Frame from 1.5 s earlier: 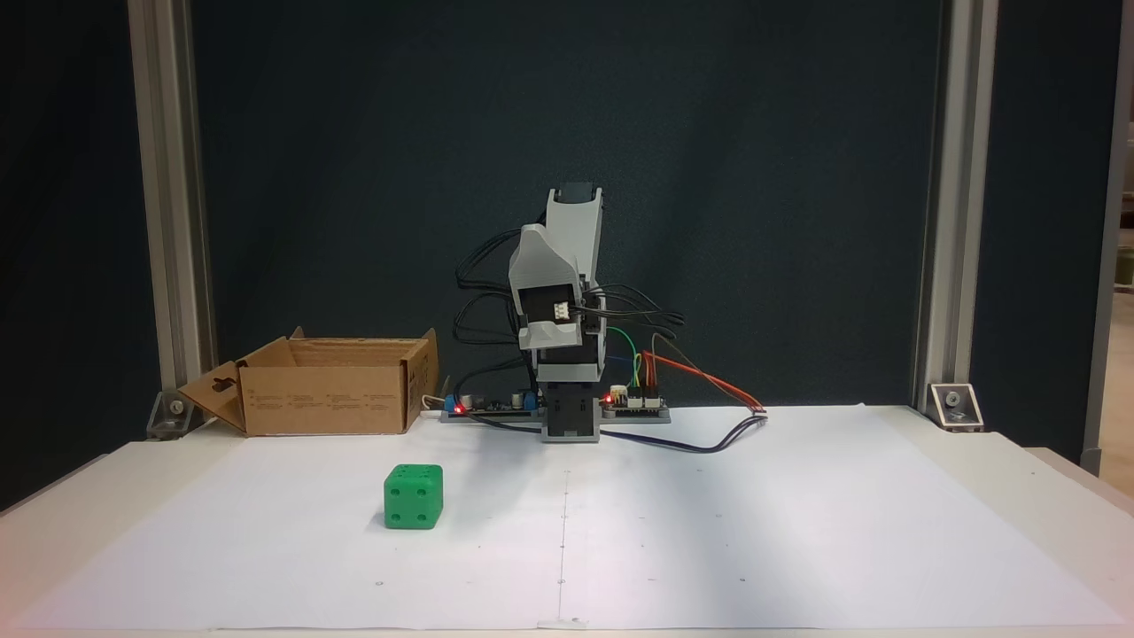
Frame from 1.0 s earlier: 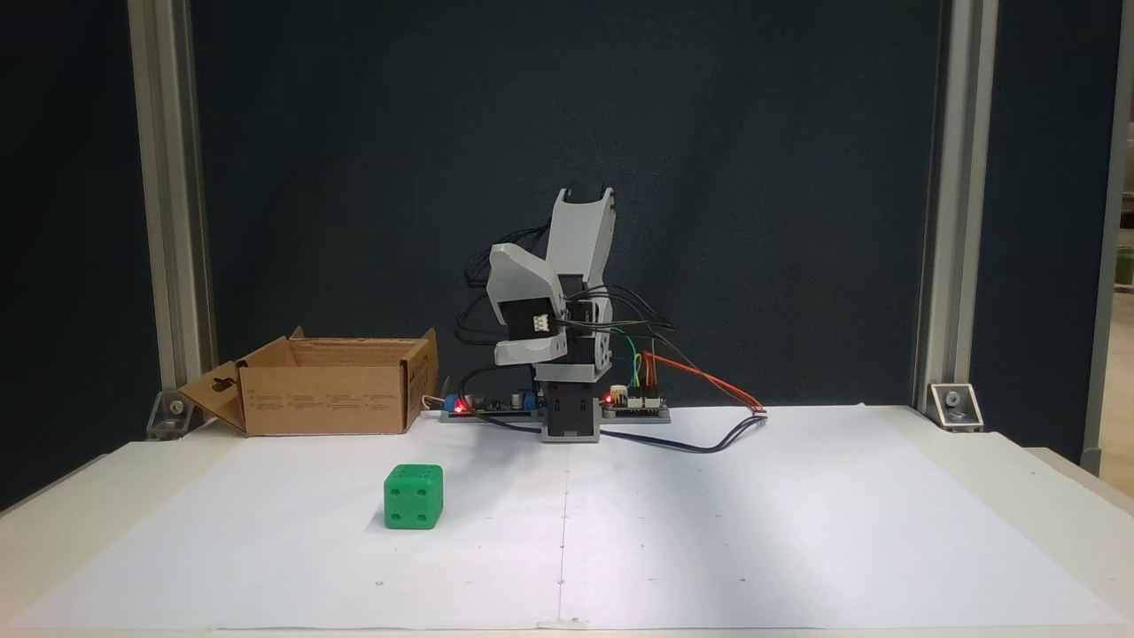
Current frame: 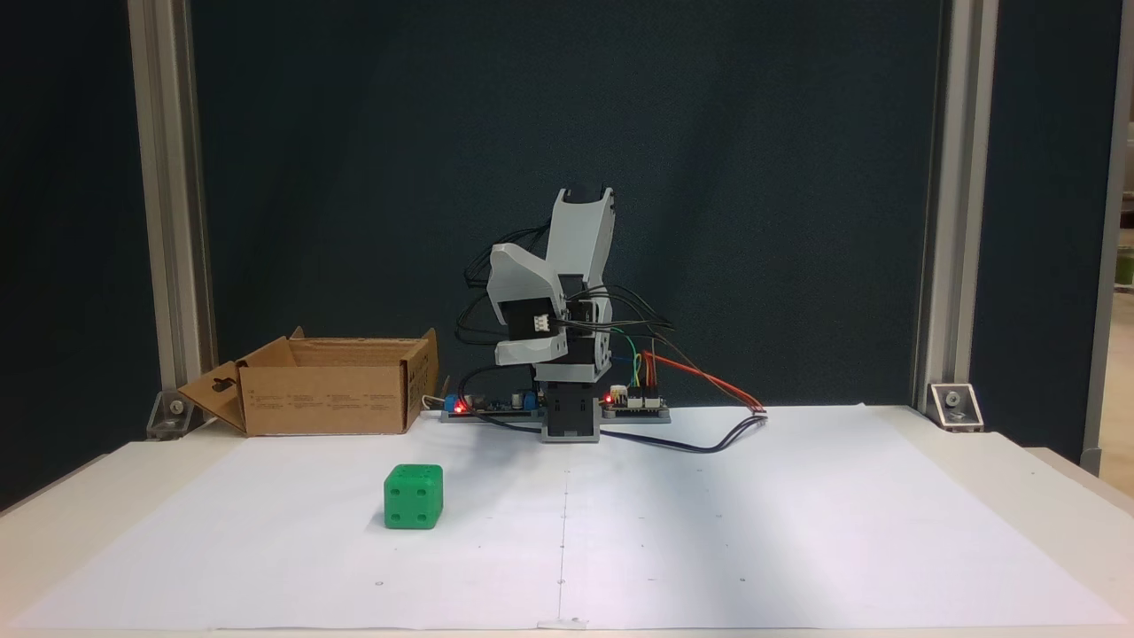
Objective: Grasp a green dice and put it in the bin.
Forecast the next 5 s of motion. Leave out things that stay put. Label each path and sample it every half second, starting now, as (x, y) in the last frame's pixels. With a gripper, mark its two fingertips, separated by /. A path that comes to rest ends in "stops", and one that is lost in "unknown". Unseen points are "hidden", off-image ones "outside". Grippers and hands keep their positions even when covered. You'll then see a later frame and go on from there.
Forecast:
gripper: (525, 215)/(527, 285) (522, 215)/(523, 285) (537, 228)/(540, 300) (526, 265)/(537, 341) (499, 245)/(520, 304) (455, 329)/(475, 340) (422, 348)/(436, 355) (421, 390)/(432, 391) (384, 402)/(402, 404) (379, 456)/(398, 449) (392, 502)/(406, 488)

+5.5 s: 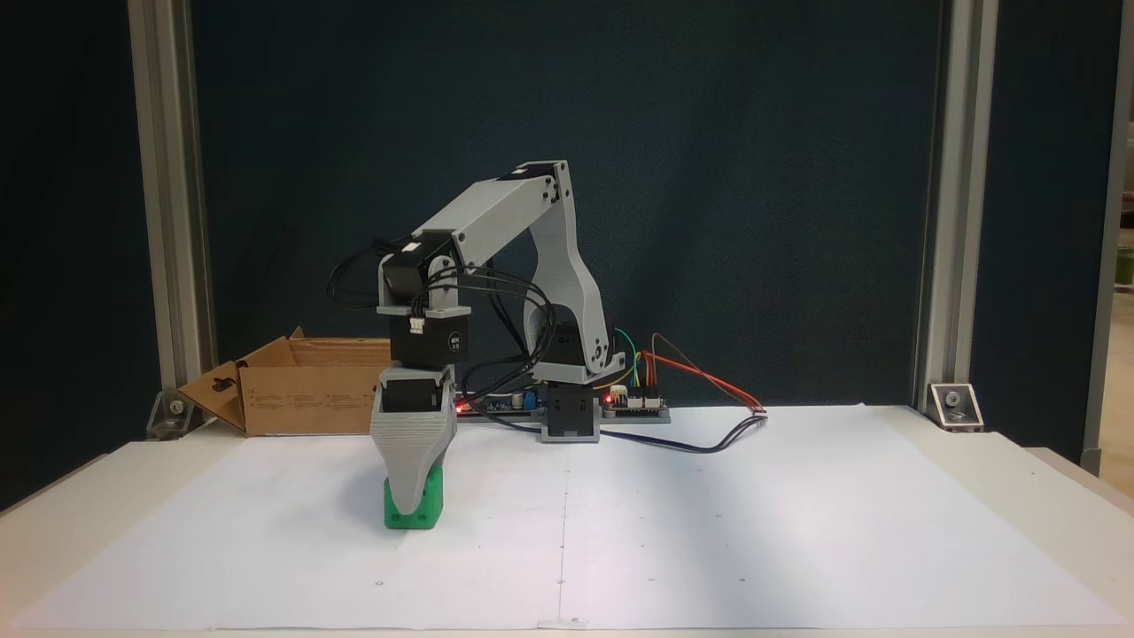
green dice: (413, 496) (413, 496) (413, 496) (415, 496) (420, 426) (398, 310) (344, 269) (326, 349) hidden hidden hidden
gripper: (385, 527)/(397, 514) (375, 527)/(388, 516) (377, 528)/(388, 518) (378, 530)/(387, 522) (391, 515)/(396, 511) (321, 285)/(345, 299) (278, 251)/(304, 265) (270, 343)/(295, 351) (229, 277)/(280, 304) (302, 175)/(358, 235) (594, 348)/(599, 392)

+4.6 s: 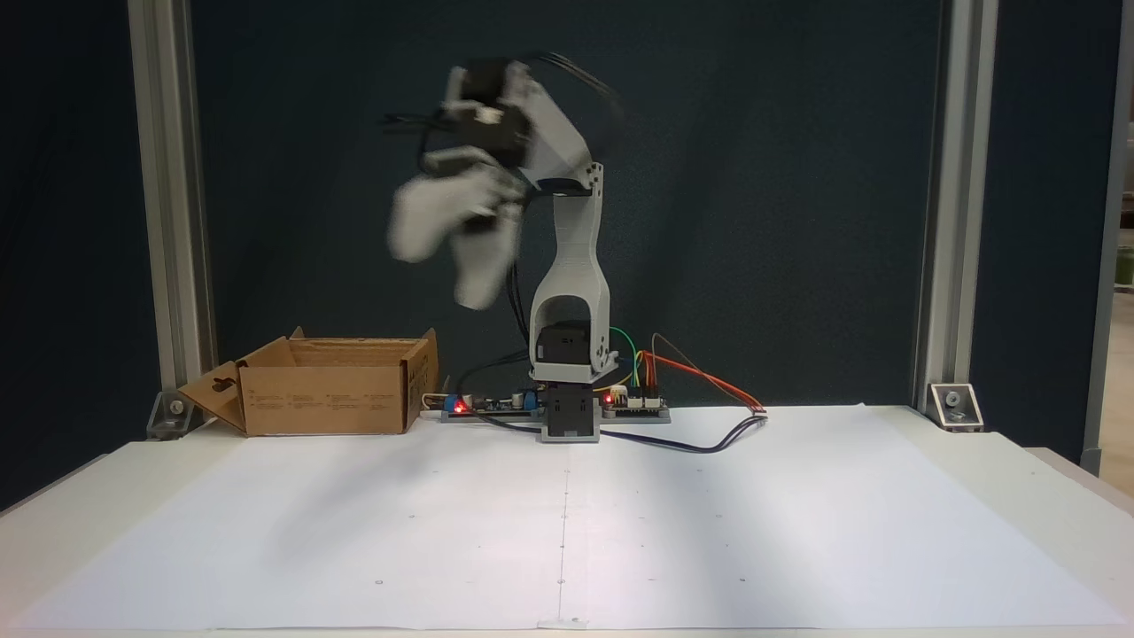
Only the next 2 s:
gripper: (378, 214)/(428, 270) (587, 331)/(594, 384) (542, 179)/(555, 263) (545, 195)/(556, 273) (550, 200)/(559, 267)

